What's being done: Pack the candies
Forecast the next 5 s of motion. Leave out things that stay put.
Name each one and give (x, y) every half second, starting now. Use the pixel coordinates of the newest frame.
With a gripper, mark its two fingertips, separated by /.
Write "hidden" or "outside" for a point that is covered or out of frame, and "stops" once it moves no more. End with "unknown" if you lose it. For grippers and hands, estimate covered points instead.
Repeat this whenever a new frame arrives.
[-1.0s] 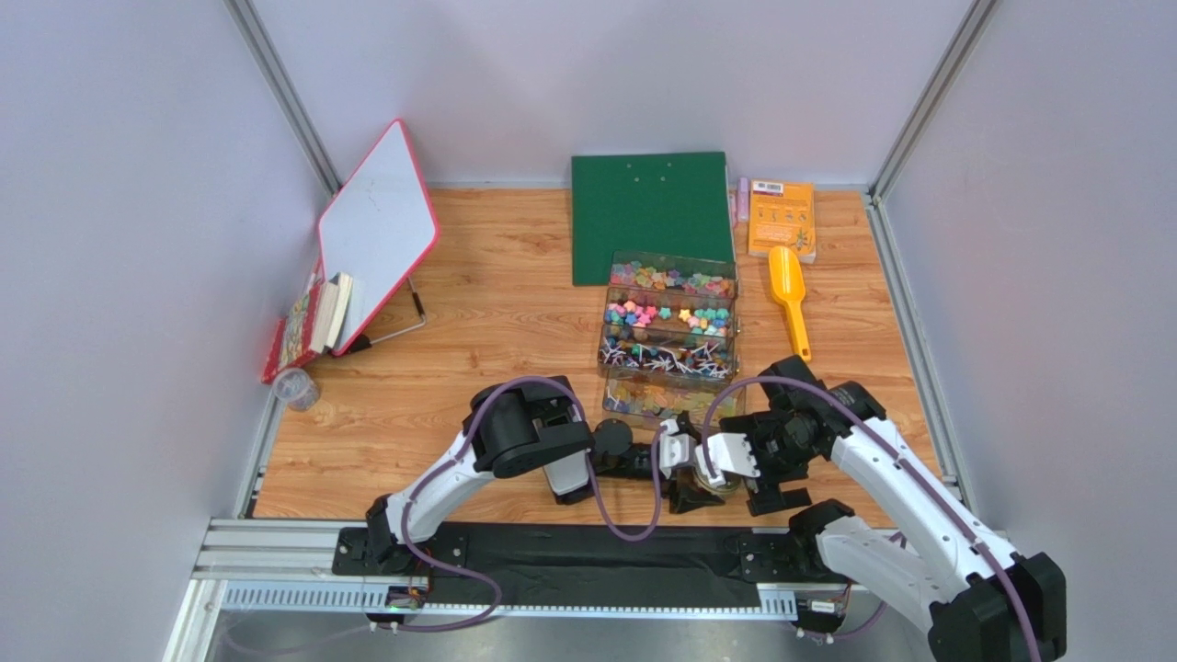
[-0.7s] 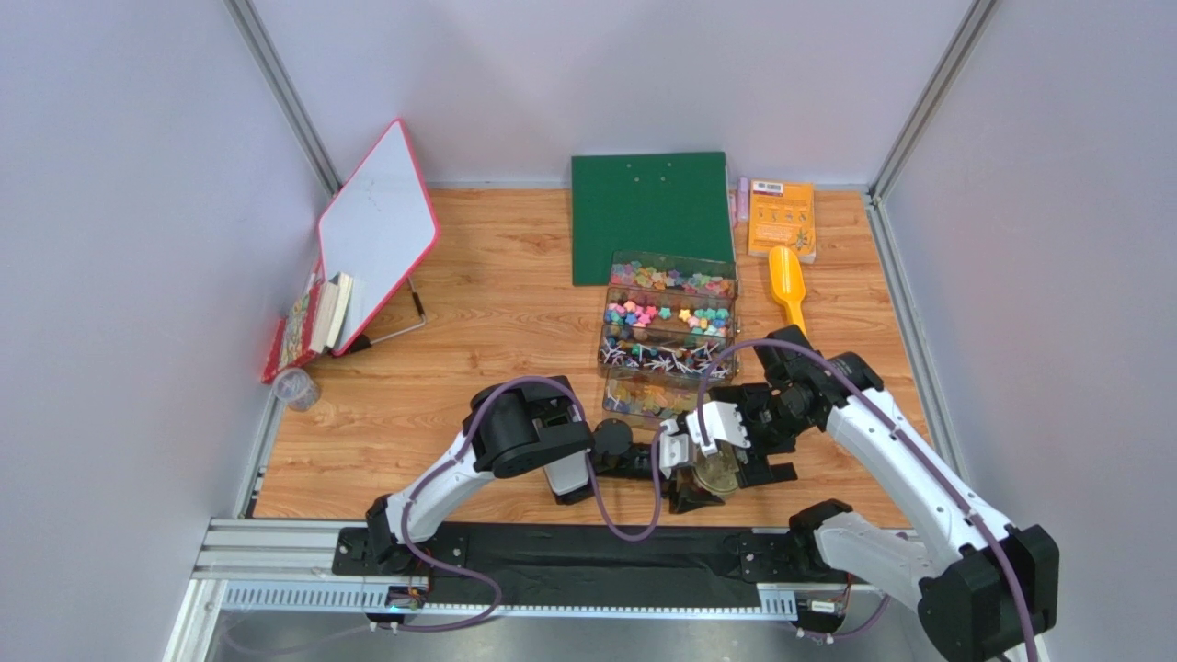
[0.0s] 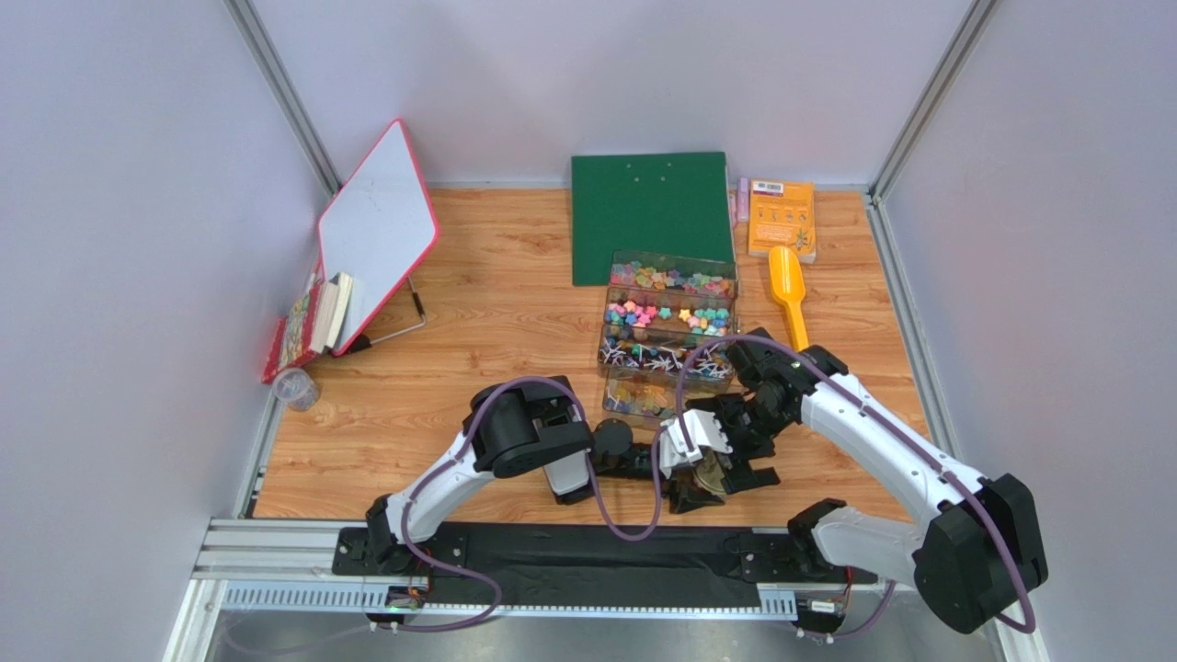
robot's right gripper: (737, 489)/(712, 436) (744, 495)/(718, 442) (759, 495)/(733, 443) (766, 488)/(741, 433) (746, 489)/(719, 436) (742, 490)/(715, 438) (741, 489)/(716, 436) (737, 485)/(719, 439) (732, 486)/(723, 439) (750, 491)/(746, 434) (754, 487)/(733, 431)

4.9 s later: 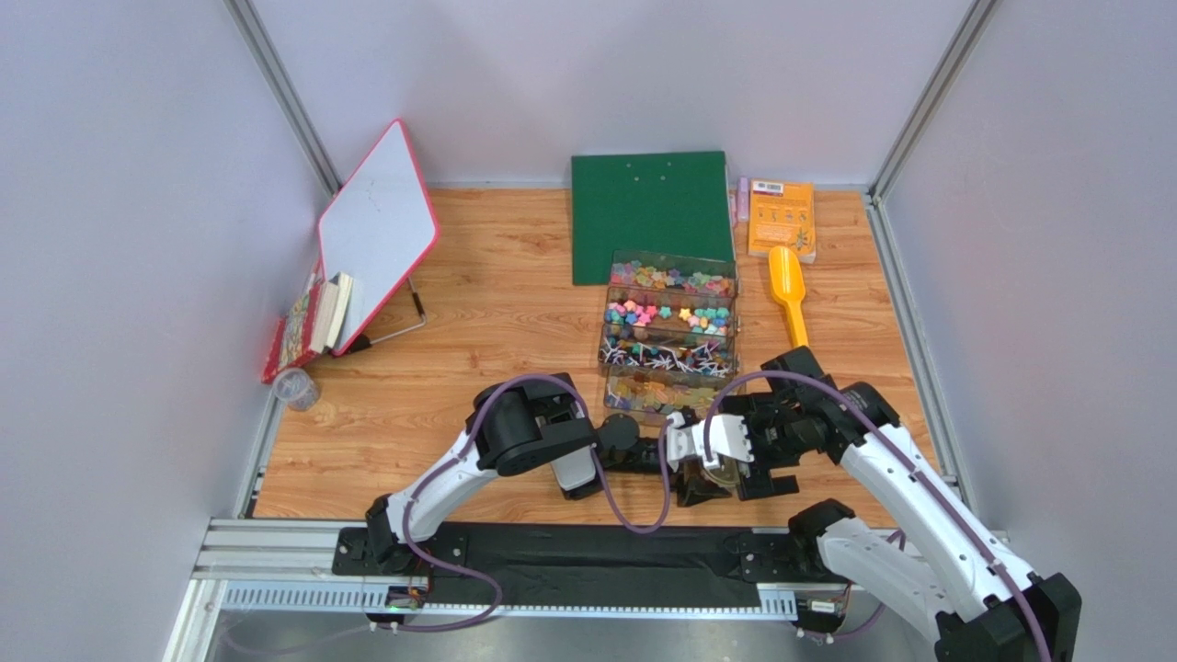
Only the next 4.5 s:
robot's left gripper: (724, 449)/(727, 494) (724, 449)/(727, 494) (724, 449)/(727, 494) (724, 449)/(727, 494) (724, 449)/(727, 493) (725, 449)/(727, 494) (727, 448)/(730, 493) (707, 442)/(710, 491) (664, 457)/(661, 508) (641, 298)/(664, 347)
robot's right gripper: (756, 484)/(741, 426) (750, 488)/(721, 435) (743, 485)/(715, 433) (740, 485)/(715, 435) (739, 484)/(721, 436) (737, 485)/(723, 436) (744, 489)/(729, 434) (752, 483)/(739, 427) (775, 448)/(788, 392) (796, 347)/(855, 339)

